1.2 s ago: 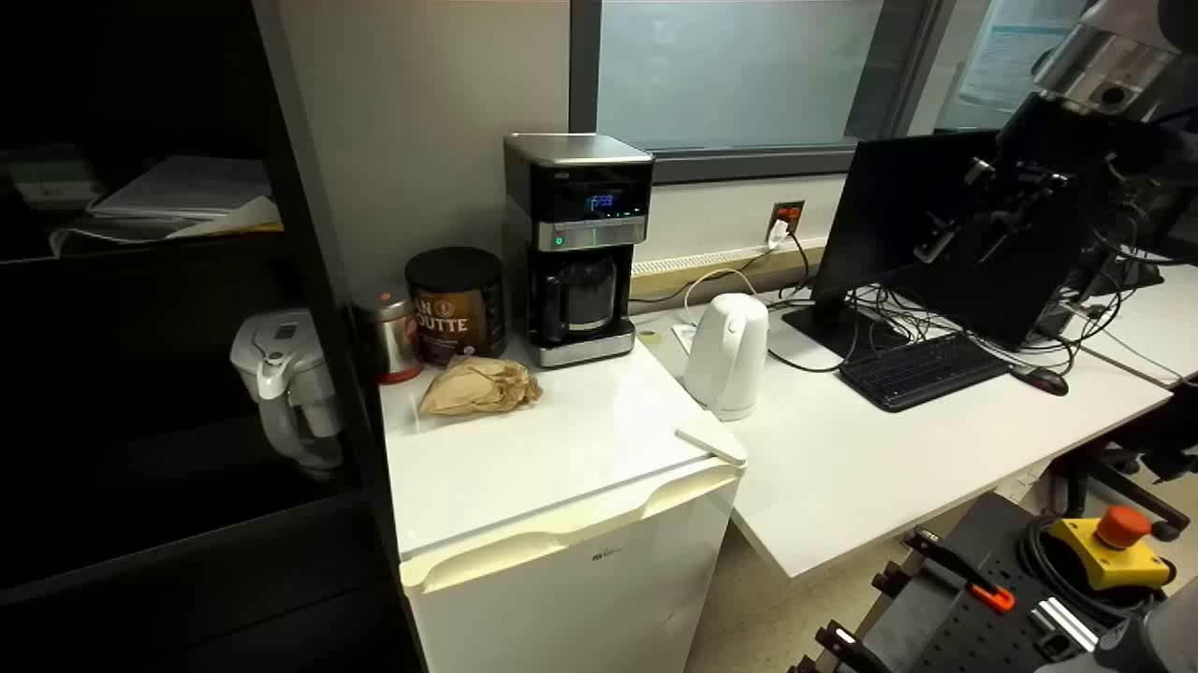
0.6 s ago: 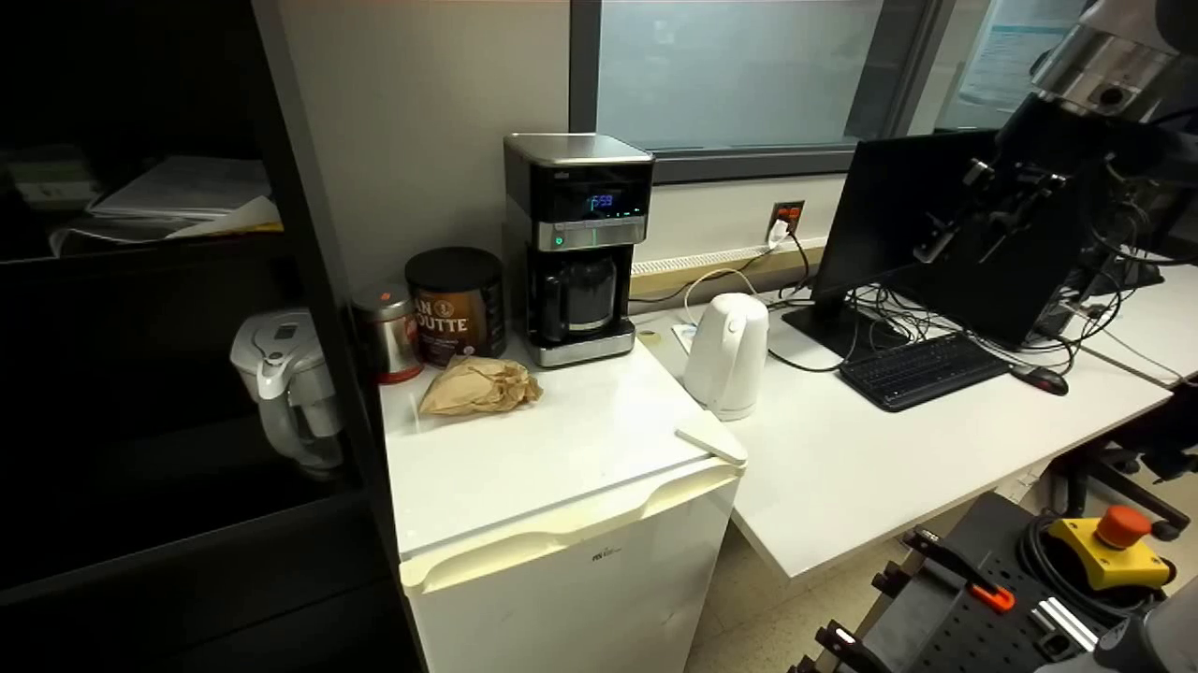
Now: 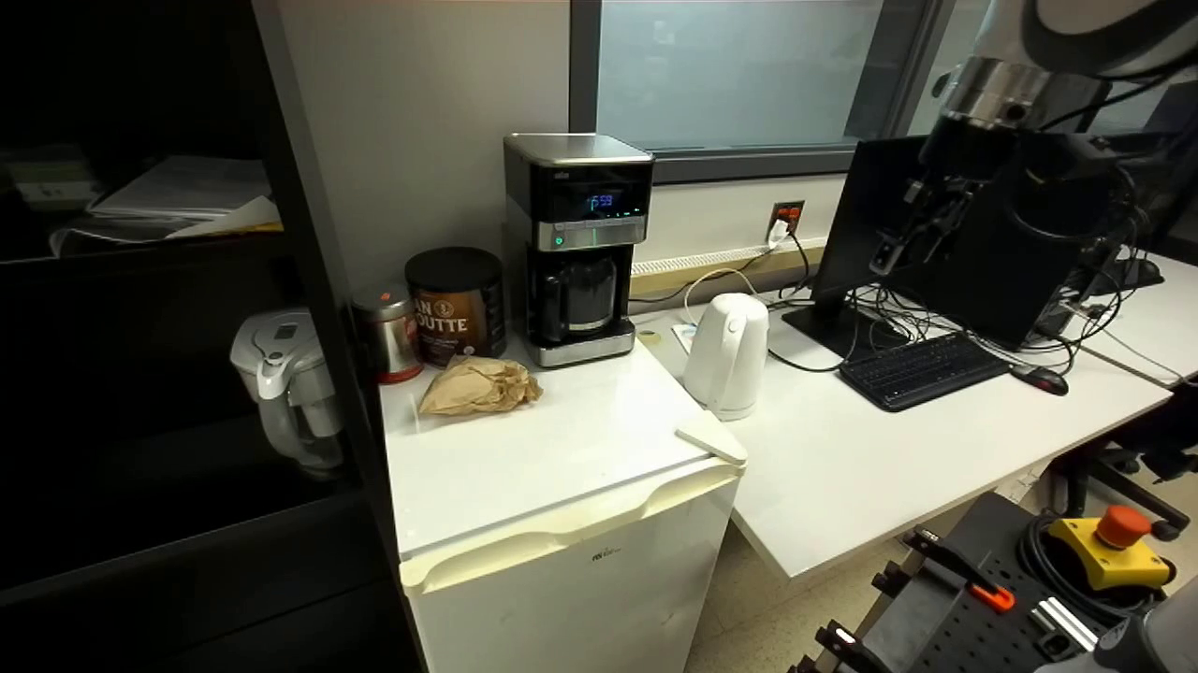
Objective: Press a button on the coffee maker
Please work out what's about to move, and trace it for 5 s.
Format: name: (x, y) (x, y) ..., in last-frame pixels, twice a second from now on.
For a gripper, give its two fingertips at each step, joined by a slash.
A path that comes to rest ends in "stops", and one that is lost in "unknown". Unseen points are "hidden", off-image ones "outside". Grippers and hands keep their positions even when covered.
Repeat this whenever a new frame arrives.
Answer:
gripper: (914, 259)/(878, 270) (858, 252)/(832, 277) (805, 256)/(797, 277) (758, 260)/(757, 260) (706, 254)/(706, 254) (675, 249)/(675, 250) (660, 239)/(660, 240) (649, 234)/(649, 235) (645, 229)/(645, 230) (642, 224)/(642, 224) (639, 222)/(639, 222)

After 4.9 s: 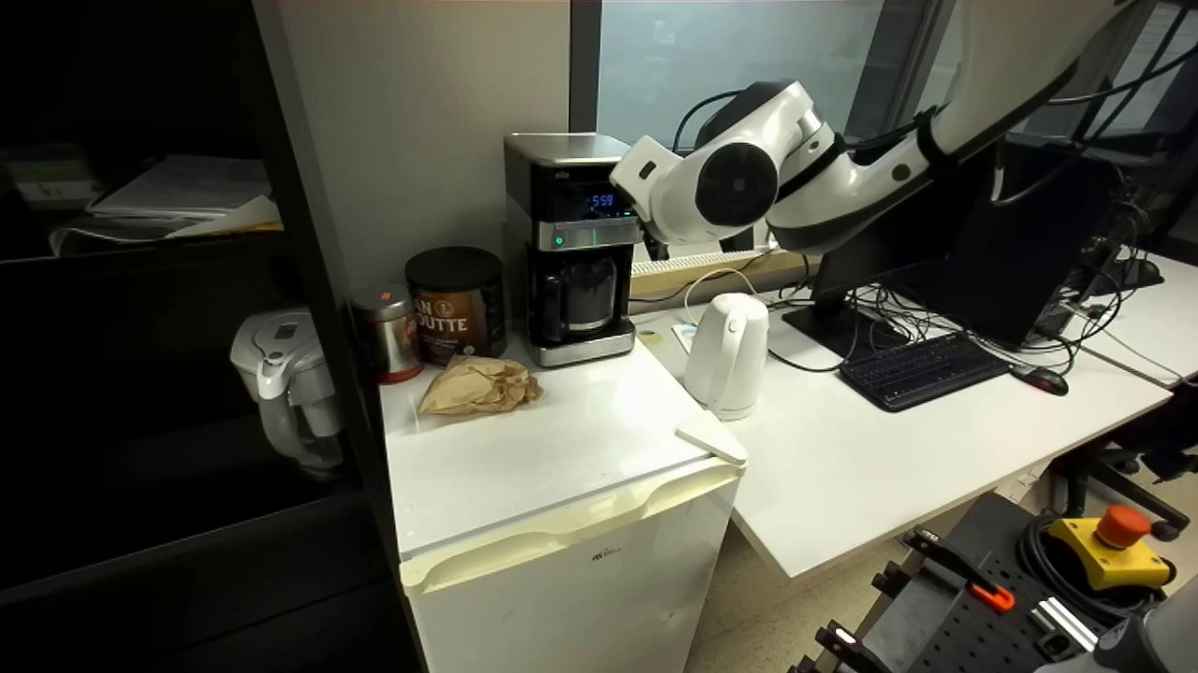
gripper: (640, 221)/(640, 222) (637, 223)/(637, 224) (632, 221)/(632, 222) (631, 220)/(632, 221) (630, 223)/(630, 224) (623, 237)/(623, 237) (616, 251)/(616, 252) (613, 256)/(613, 257) (618, 254)/(618, 255) (642, 284)/(642, 285) (665, 336)/(665, 337)

